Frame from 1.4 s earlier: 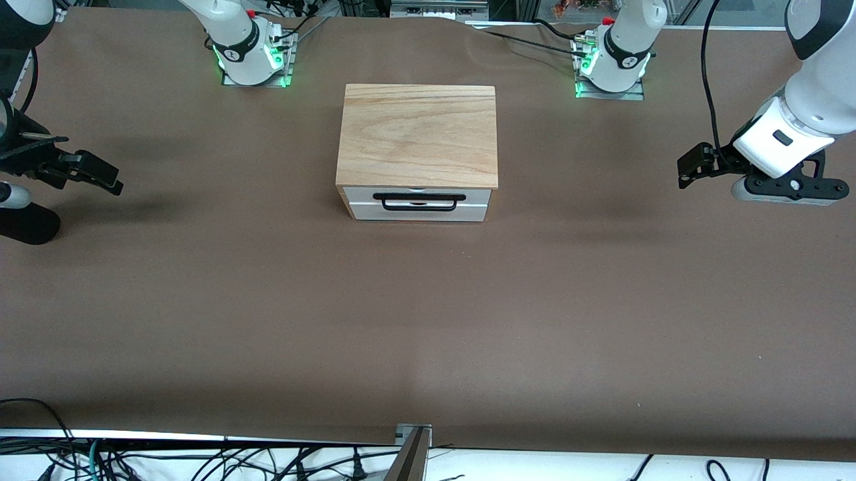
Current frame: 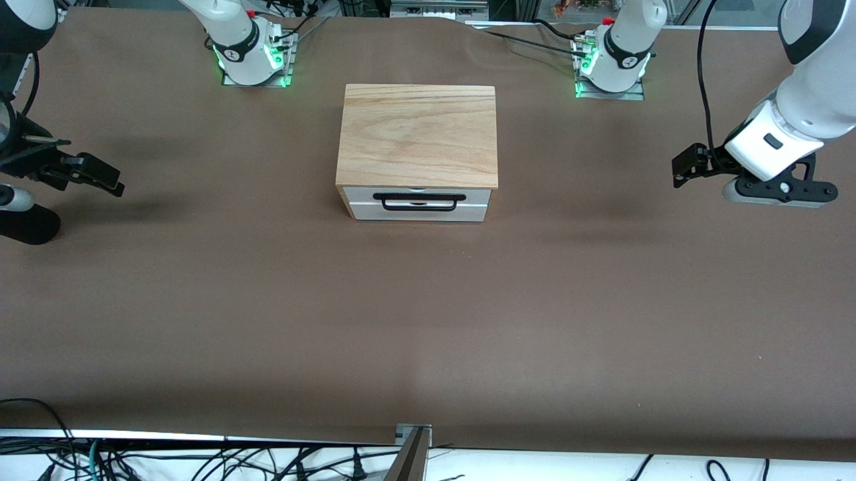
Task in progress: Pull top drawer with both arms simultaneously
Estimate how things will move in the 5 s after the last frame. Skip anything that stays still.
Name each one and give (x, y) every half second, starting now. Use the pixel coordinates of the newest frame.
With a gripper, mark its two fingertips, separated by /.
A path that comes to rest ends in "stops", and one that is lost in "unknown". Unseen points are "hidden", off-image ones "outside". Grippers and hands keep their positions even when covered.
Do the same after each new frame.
robot's left gripper: (676, 182)/(728, 186) (614, 192)/(654, 199) (535, 209)/(556, 219) (500, 222)/(507, 234) (471, 211)/(471, 224) (455, 202)/(455, 210) (451, 201)/(452, 208) (449, 201)/(449, 206) (449, 204)/(449, 206) stops
robot's right gripper: (68, 186)/(119, 192) (120, 207)/(167, 210) (205, 216)/(236, 217) (263, 239)/(276, 231) (309, 239)/(311, 225) (356, 229)/(354, 214) (385, 223)/(381, 206) (390, 217)/(386, 201) (393, 213)/(391, 203) (393, 209)/(393, 206) (392, 214)/(392, 210)

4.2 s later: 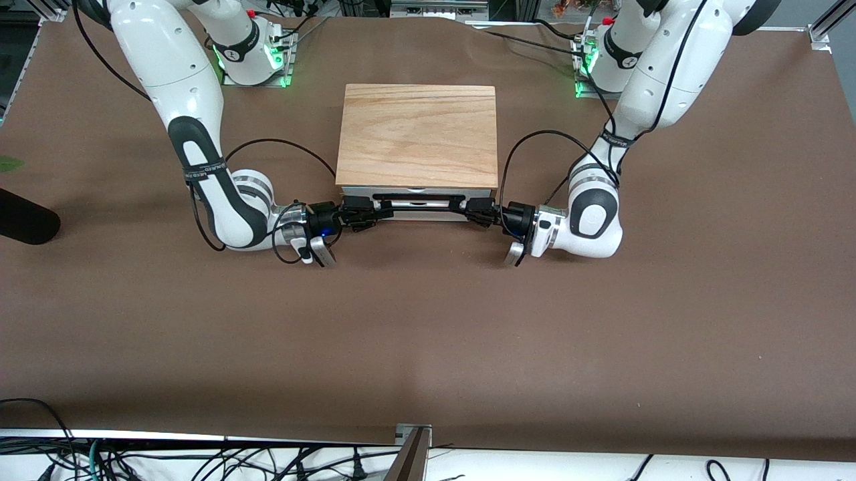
white-fronted wooden drawer with black handle: (417, 152) (417, 158) (416, 165) (415, 177) (414, 192) (413, 204) stops
robot's left gripper: (449, 204)/(449, 206) (449, 204)/(449, 206) (448, 215)/(448, 217) (446, 240)/(447, 241) (445, 257)/(445, 258) (441, 260)/(441, 261) (434, 258)/(438, 261) (449, 265)/(458, 267) (490, 271)/(515, 281) (572, 269)/(612, 287) (654, 231)/(705, 248)
robot's right gripper: (393, 211)/(392, 204) (393, 209)/(393, 206) (391, 219)/(391, 216) (389, 243)/(388, 241) (386, 260)/(386, 257) (384, 272)/(383, 268) (359, 292)/(358, 281) (291, 293)/(306, 284) (232, 282)/(264, 283) (177, 277)/(220, 279) (54, 237)/(103, 246)

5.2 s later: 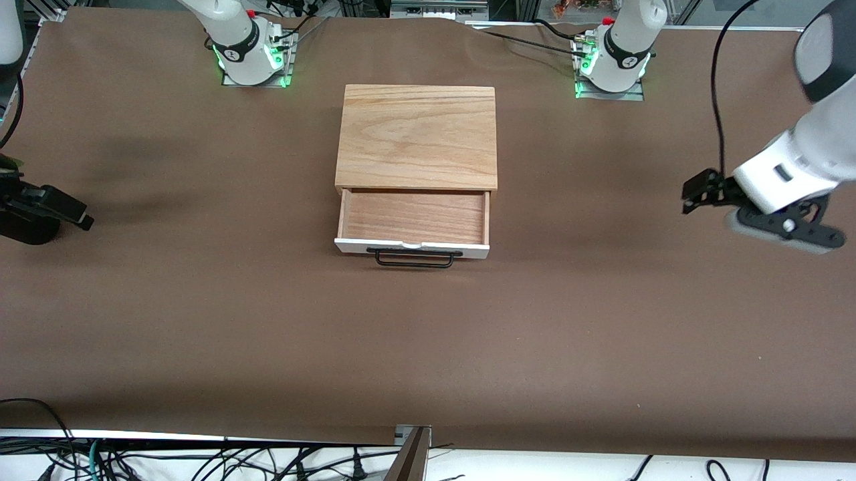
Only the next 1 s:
robot's left gripper: (687, 208)/(741, 222) (729, 179)/(783, 186) (725, 172)/(779, 179)
robot's right gripper: (39, 216)/(88, 225) (59, 203)/(109, 209) (58, 202)/(108, 209)

